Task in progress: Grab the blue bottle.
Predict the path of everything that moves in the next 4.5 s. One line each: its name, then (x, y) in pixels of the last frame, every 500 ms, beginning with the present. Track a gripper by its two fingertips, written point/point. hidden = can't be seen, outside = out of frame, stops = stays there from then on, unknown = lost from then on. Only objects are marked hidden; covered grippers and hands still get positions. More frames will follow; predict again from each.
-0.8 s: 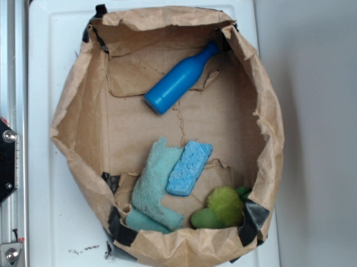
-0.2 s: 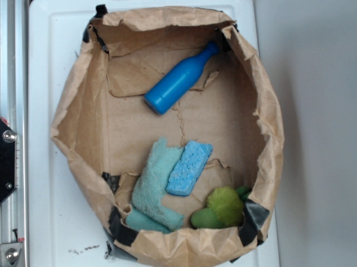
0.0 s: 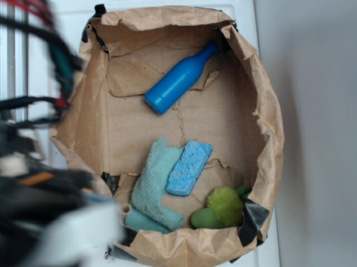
blue plastic bottle: (180, 80) (180, 80) (180, 80) (180, 80) (180, 80) (180, 80) (180, 80) (180, 80) (200, 81) (209, 82)
black robot gripper: outside outside (170, 89)/(182, 139) (160, 94)/(173, 137) (151, 94)/(171, 130) (149, 88)/(180, 117) (149, 85)/(179, 114) (149, 83)/(179, 110) (176, 83)/(208, 102) (189, 86)/(221, 101)

